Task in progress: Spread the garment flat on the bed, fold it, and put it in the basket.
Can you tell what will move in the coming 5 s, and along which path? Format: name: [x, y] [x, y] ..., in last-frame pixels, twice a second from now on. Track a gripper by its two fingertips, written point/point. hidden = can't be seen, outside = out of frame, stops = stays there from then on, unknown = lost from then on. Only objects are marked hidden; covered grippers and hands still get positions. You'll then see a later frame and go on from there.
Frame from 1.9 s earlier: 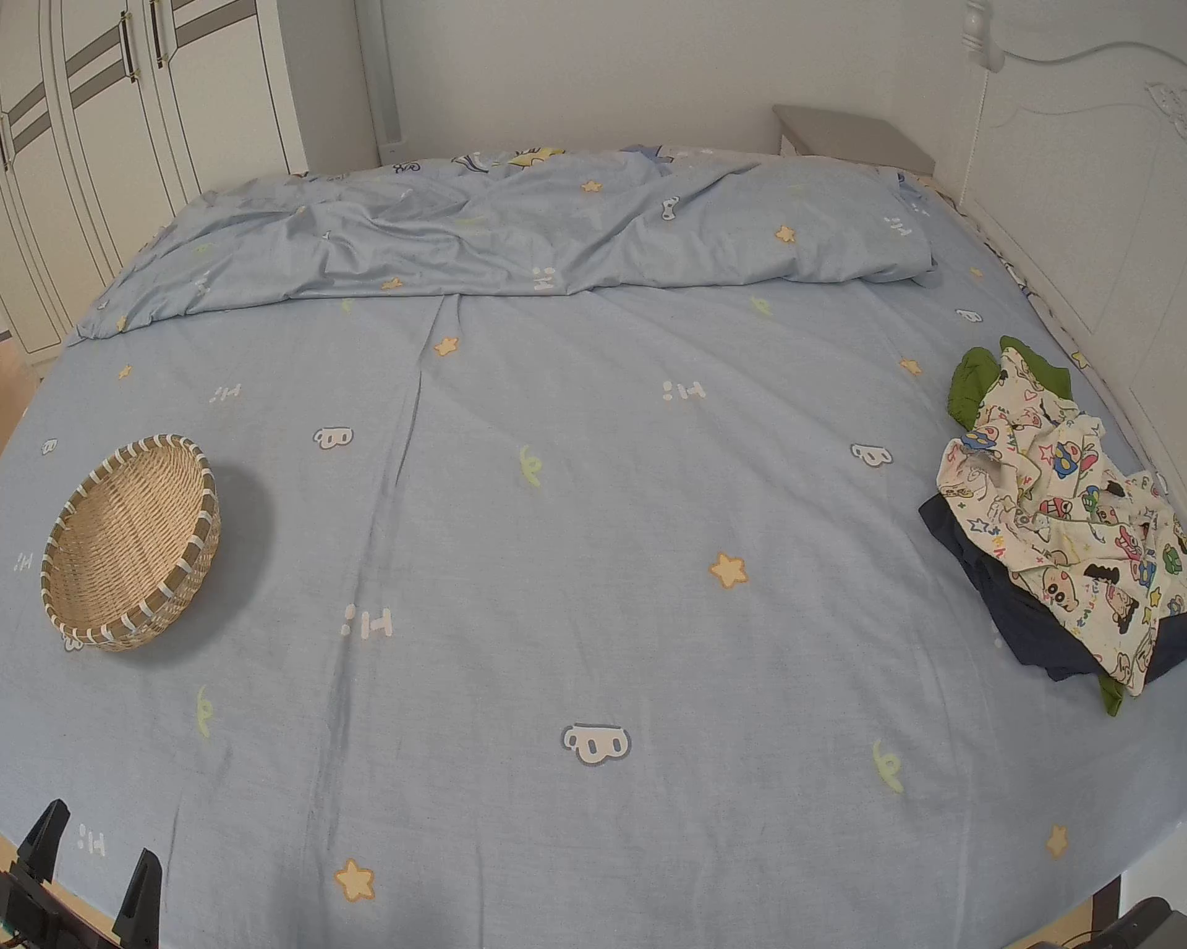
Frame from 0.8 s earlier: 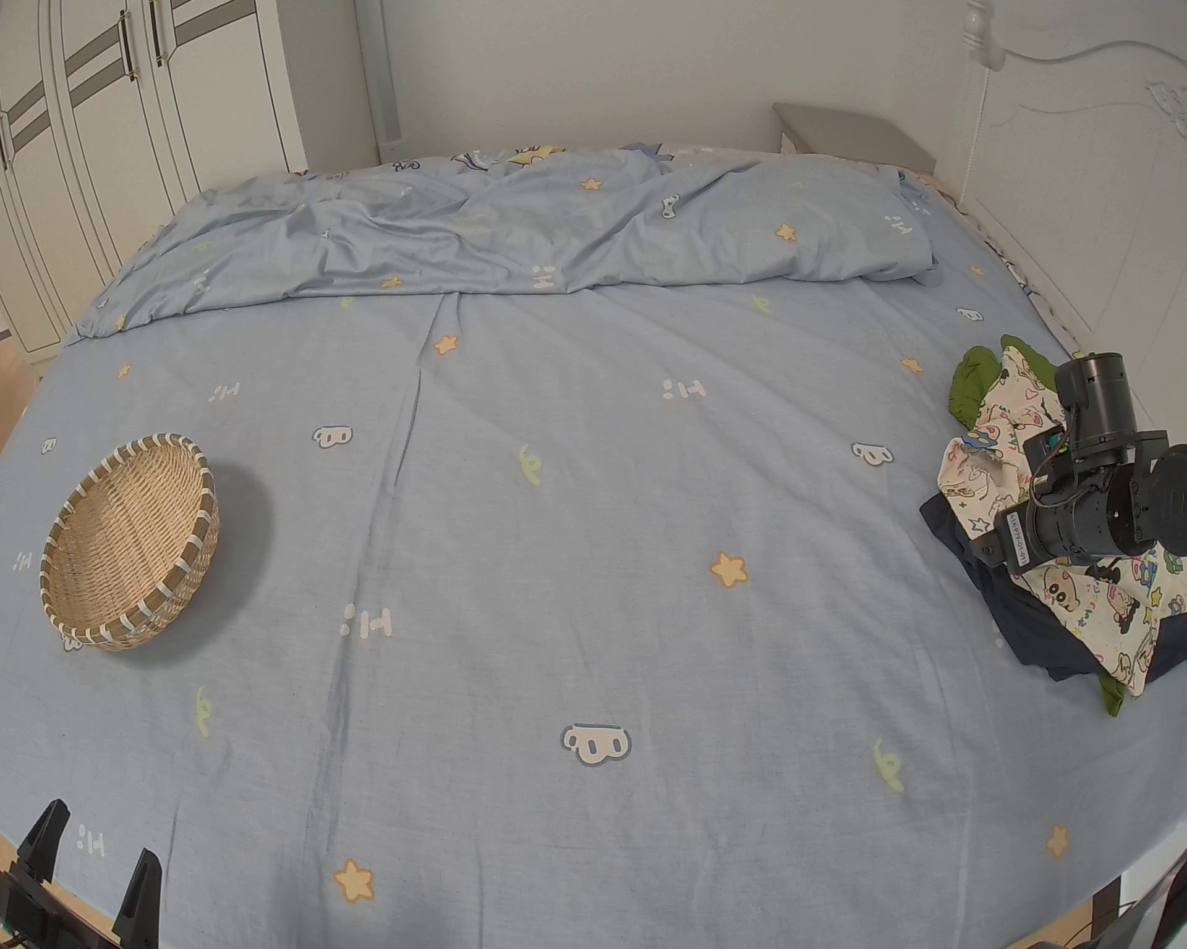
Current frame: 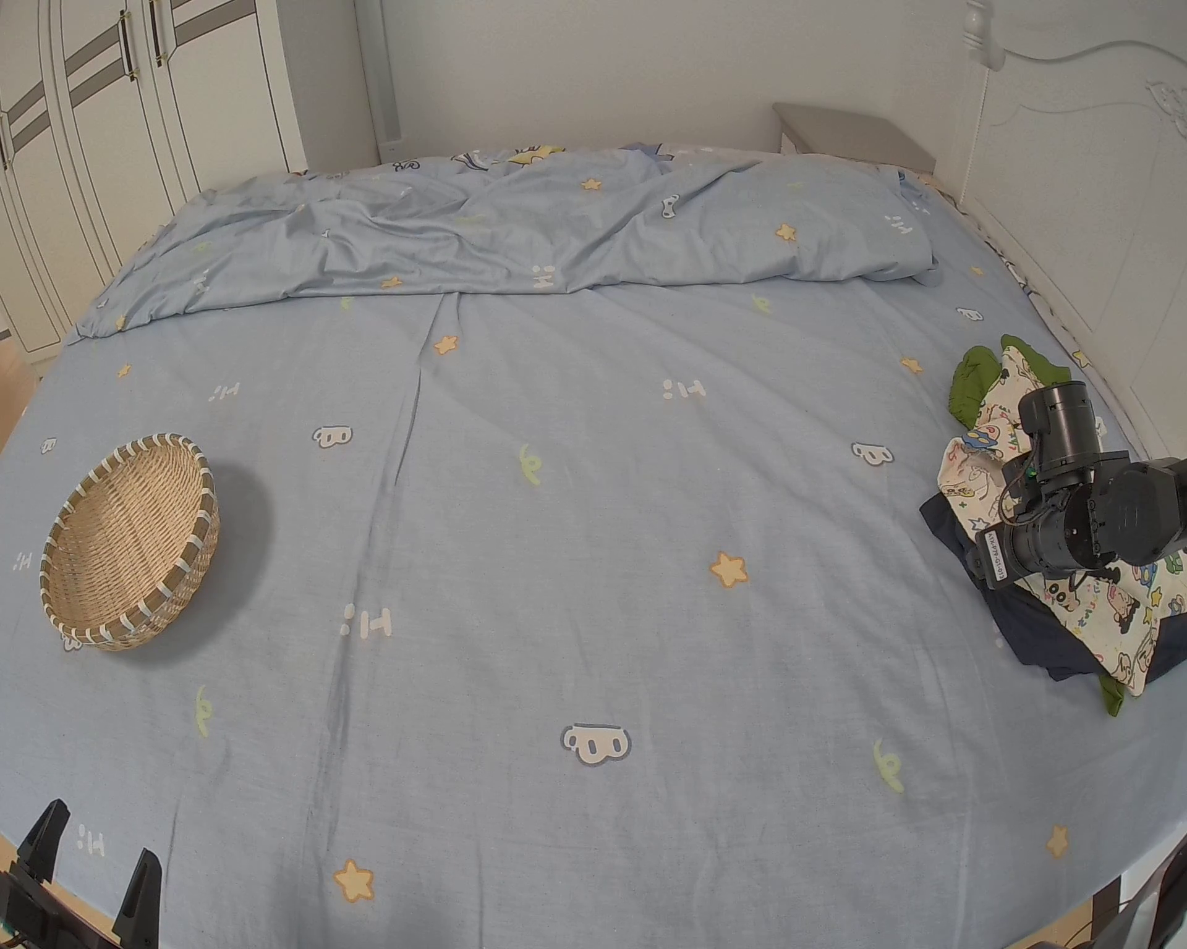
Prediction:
cream cartoon-print pajama shirt: [1059, 510] [1059, 504] [1002, 542] [946, 580] [801, 617] [746, 632] stops
robot's left gripper: [60, 797]/[145, 848] [60, 797]/[145, 848] [60, 798]/[145, 848] [60, 798]/[145, 848] [60, 798]/[145, 848] [60, 798]/[145, 848] [60, 797]/[145, 848] [61, 797]/[147, 851] outside/[31, 741] [186, 631]/[255, 672] [398, 666]/[473, 694]
robot's right gripper: [967, 561]/[1029, 529] [993, 532]/[1000, 529] [965, 510]/[973, 508] [760, 519]/[773, 517] [499, 549]/[516, 546] [443, 638]/[574, 601] [584, 505]/[721, 498] [896, 515]/[982, 534] [1019, 525]/[1076, 547] [1003, 513]/[1062, 528] [966, 511]/[1030, 520]

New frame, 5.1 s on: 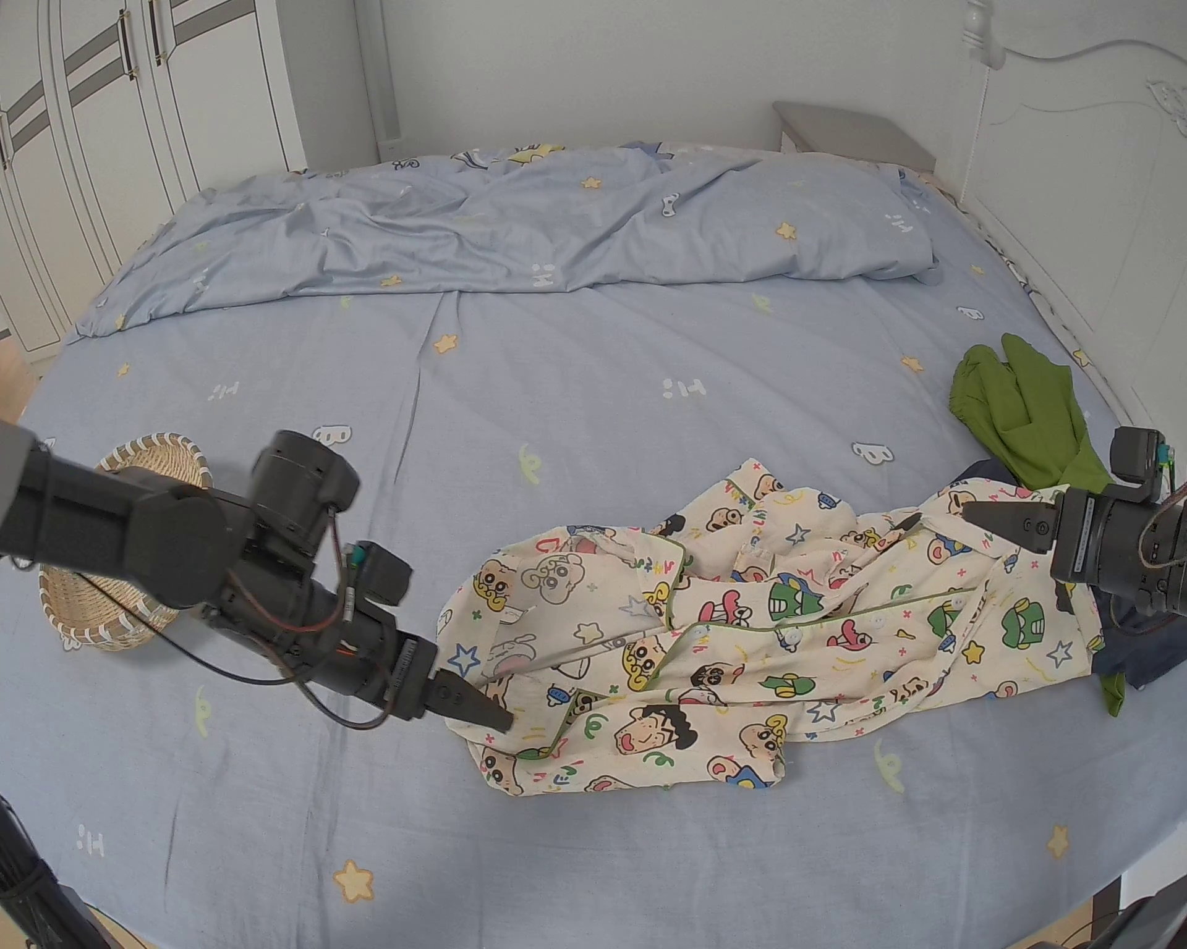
cream cartoon-print pajama shirt: [746, 632] [746, 632] [746, 632] [746, 632] [746, 632] [746, 632] [747, 628] [714, 591] [695, 573] stops
robot's left gripper: [430, 686]/[504, 715] [451, 703]/[524, 732] [426, 675]/[499, 702] [419, 680]/[494, 710] [433, 681]/[508, 710] [454, 688]/[507, 708] [475, 659]/[481, 660] [398, 499]/[403, 496] [399, 451]/[403, 447] [377, 468]/[433, 416] [328, 519]/[389, 465]
robot's right gripper: [959, 515]/[1024, 522] [947, 531]/[1013, 537] [938, 541]/[1005, 544] [937, 544]/[1004, 546] [932, 530]/[998, 531] [929, 539]/[995, 538] [925, 541]/[992, 539] [916, 554]/[983, 548] [920, 548]/[987, 544] stops

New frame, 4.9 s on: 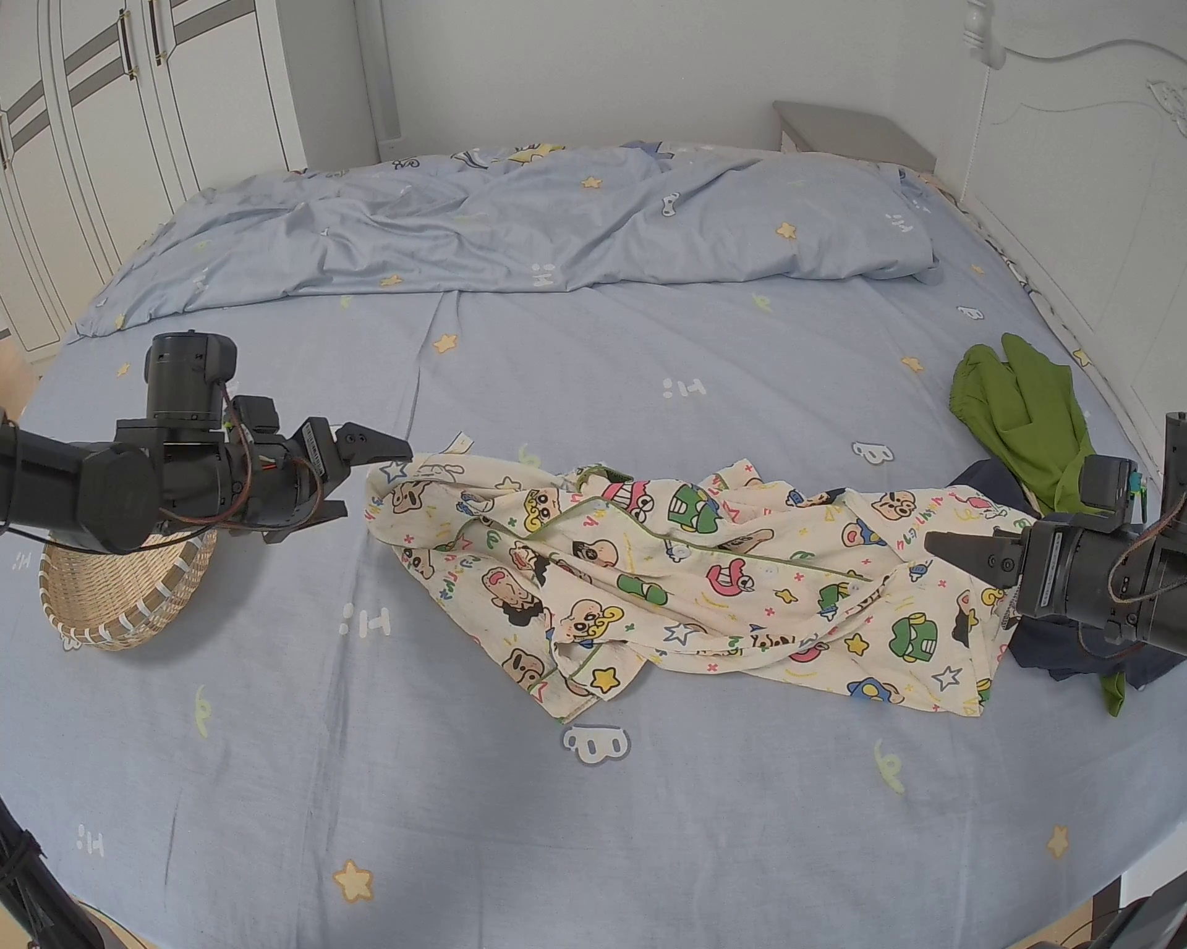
cream cartoon-print pajama shirt: [692, 576] [692, 576] [692, 576] [692, 576] [692, 576] [692, 576] [692, 576] [692, 576] [689, 579] [668, 602] [648, 629]
robot's left gripper: [340, 505]/[401, 452] [381, 601]/[443, 532] [481, 687]/[530, 604] [502, 698]/[548, 624] [516, 676]/[551, 598] [514, 694]/[551, 617] [515, 669]/[547, 594] [524, 658]/[535, 632] [517, 663]/[519, 659] [394, 703]/[395, 699] [351, 785]/[352, 781]
robot's right gripper: [922, 544]/[989, 541] [935, 530]/[1000, 527] [937, 531]/[1001, 528] [939, 530]/[1003, 527] [936, 535]/[1001, 529] [936, 535]/[1001, 529] [936, 535]/[1001, 529] [936, 538]/[1001, 531] [936, 537]/[1001, 531] [978, 609]/[1036, 592] [1019, 716]/[1065, 686]

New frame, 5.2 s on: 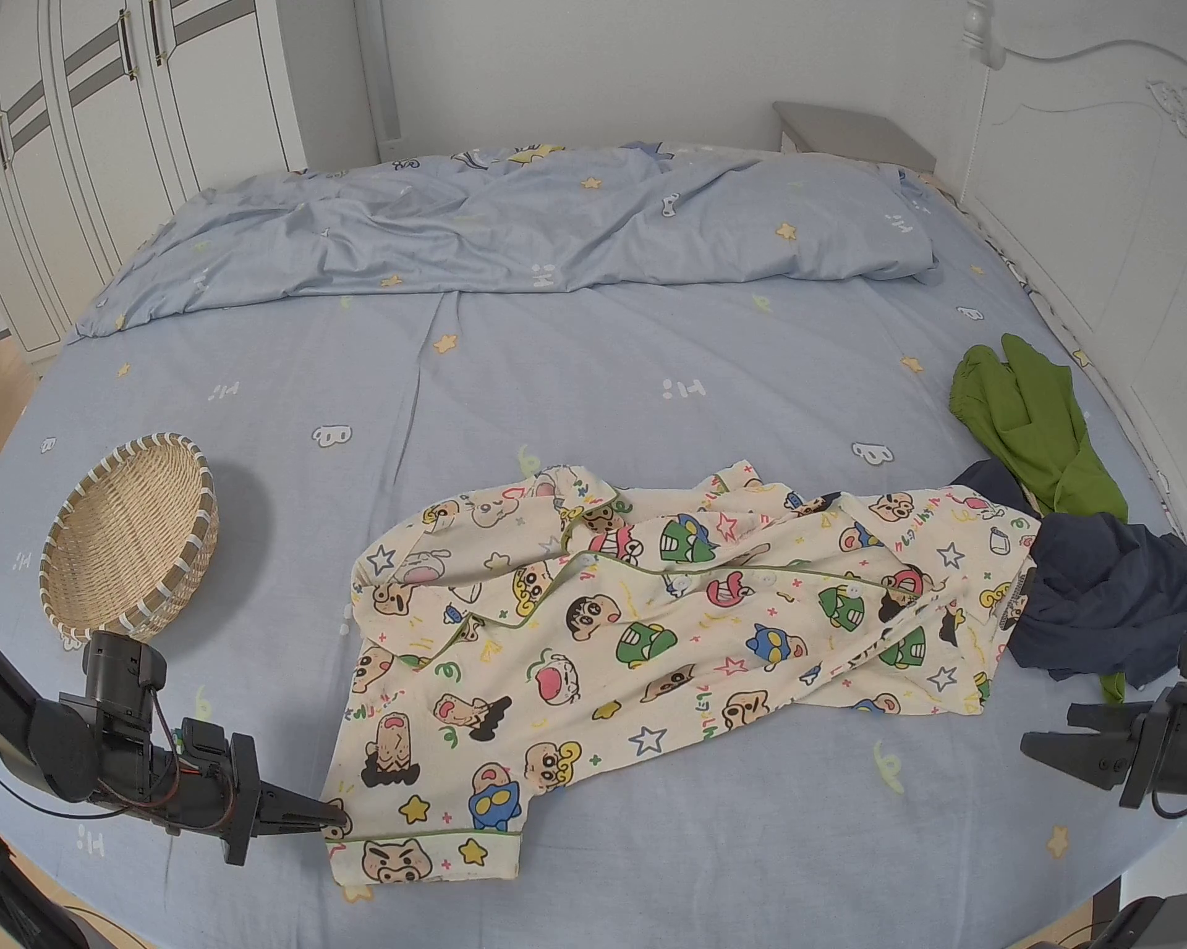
cream cartoon-print pajama shirt: [642, 639] [639, 656] [637, 659] [636, 660] [636, 660] [636, 660] [636, 660] [636, 660] [638, 666] [648, 689] [655, 716]
robot's left gripper: [336, 814]/[337, 811] [286, 812]/[287, 809] [280, 811]/[281, 808] [274, 814]/[275, 812] [274, 816]/[275, 814] [274, 816]/[275, 814] [274, 817]/[275, 815] [274, 817]/[275, 815] [273, 829]/[274, 826] [261, 847]/[263, 844] [259, 888]/[261, 885]
robot's right gripper: [1020, 744]/[1065, 713] [1006, 825]/[1039, 810] [950, 798]/[986, 803] [931, 784]/[958, 794] [925, 753]/[950, 772] [918, 733]/[943, 757] [916, 721]/[941, 747] [928, 731]/[931, 734] [937, 744]/[938, 746] [970, 822]/[971, 824] [984, 869]/[986, 870]

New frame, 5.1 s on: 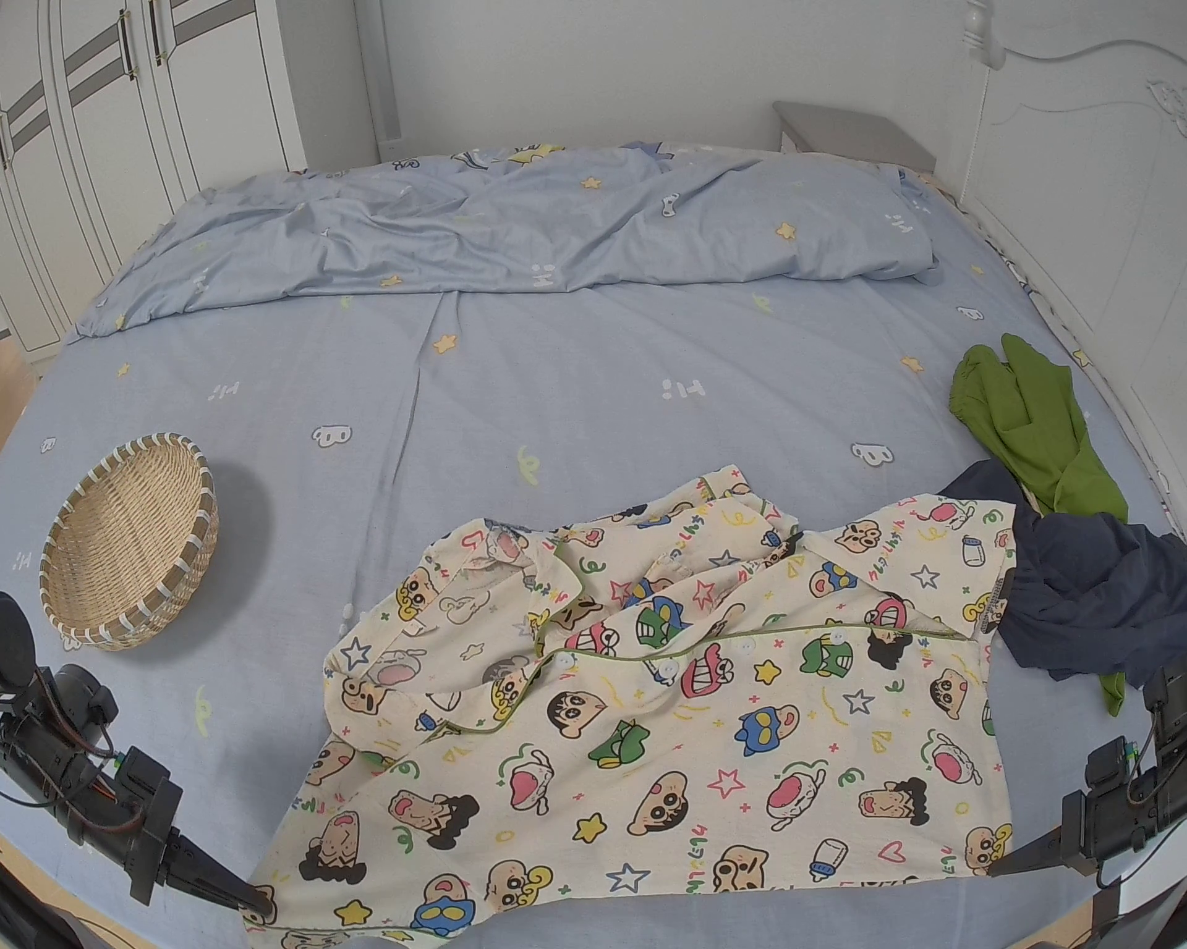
cream cartoon-print pajama shirt: [657, 721] [657, 741] [655, 750] stops
robot's left gripper: [261, 903]/[263, 900] [256, 940]/[258, 938] [243, 936]/[246, 934] [248, 938]/[252, 936] [226, 944]/[275, 917] [186, 852]/[234, 818] [292, 672]/[353, 600] [411, 568]/[483, 484] [462, 602]/[535, 525] [476, 600]/[545, 524] [507, 573]/[511, 569]
robot's right gripper: [986, 871]/[988, 872] [1002, 878]/[1005, 879] [985, 907]/[988, 908] [980, 911]/[984, 911] [954, 916]/[1004, 913] [992, 839]/[1039, 830] [1053, 619]/[1091, 613] [1045, 520]/[1080, 520] [1034, 519]/[1069, 518] stops

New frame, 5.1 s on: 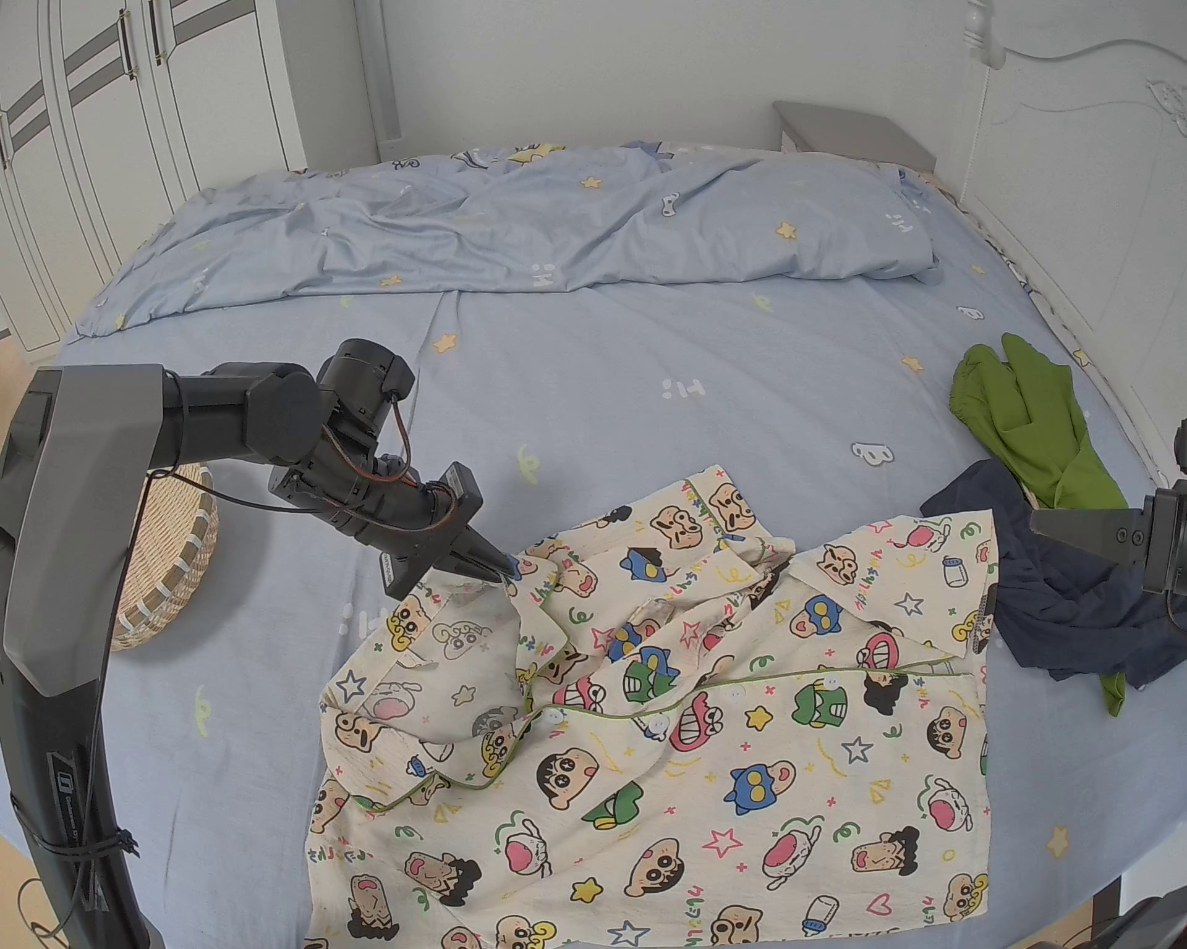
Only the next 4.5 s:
cream cartoon-print pajama shirt: [660, 753] [651, 739] [646, 733] [645, 733] [644, 732] [644, 732] [644, 736] [644, 745] stops
robot's left gripper: [500, 572]/[504, 567] [413, 526]/[417, 521] [370, 514]/[373, 510] [354, 534]/[358, 529] [327, 558]/[394, 481] [326, 516]/[398, 427] [308, 507]/[385, 425] [339, 544]/[429, 472] [434, 494]/[507, 444] [510, 493]/[581, 459]
robot's right gripper: [1029, 524]/[1064, 521] [1032, 522]/[1067, 519] [1032, 521]/[1067, 519] [1032, 522]/[1067, 519] [1032, 522]/[1067, 519] [1032, 522]/[1067, 519] [1032, 523]/[1066, 520] [1029, 527]/[1063, 523] [1017, 474]/[1051, 472] [980, 446]/[1018, 443]

